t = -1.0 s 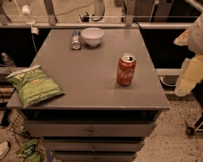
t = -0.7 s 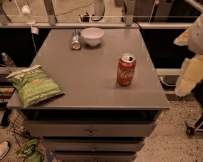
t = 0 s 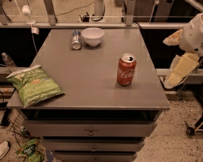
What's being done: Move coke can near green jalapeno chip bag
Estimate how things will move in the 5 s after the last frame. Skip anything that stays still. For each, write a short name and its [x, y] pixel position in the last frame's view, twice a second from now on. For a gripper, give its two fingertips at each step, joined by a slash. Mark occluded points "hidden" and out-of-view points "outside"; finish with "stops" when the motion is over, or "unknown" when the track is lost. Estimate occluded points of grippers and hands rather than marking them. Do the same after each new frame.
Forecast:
red Coca-Cola can: [126, 70] [126, 70] [126, 70] [126, 70] [126, 70] [126, 70] [126, 70] [126, 67] [128, 58] [128, 56] [120, 56]
robot gripper: [164, 42]/[167, 86] [157, 44]/[161, 84] [154, 44]/[156, 82] [147, 42]/[148, 78] [137, 42]/[138, 76] [130, 46]/[132, 78] [124, 52]/[126, 75] [120, 53]/[121, 68] [122, 44]/[123, 59] [121, 42]/[123, 57] [113, 42]/[114, 57]

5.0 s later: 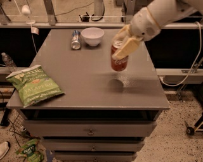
red Coca-Cola can: [120, 56] [99, 61] [84, 67] [79, 69] [74, 71] [72, 76] [69, 78] stops
robot gripper: [113, 42]/[114, 57] [90, 48]/[94, 63] [74, 54]/[79, 70] [68, 57]/[75, 72] [63, 58]/[70, 73] [61, 63]/[67, 78] [57, 66]/[63, 81] [56, 67]/[63, 81] [56, 67]/[62, 81] [54, 67]/[61, 83] [52, 64]/[62, 85]

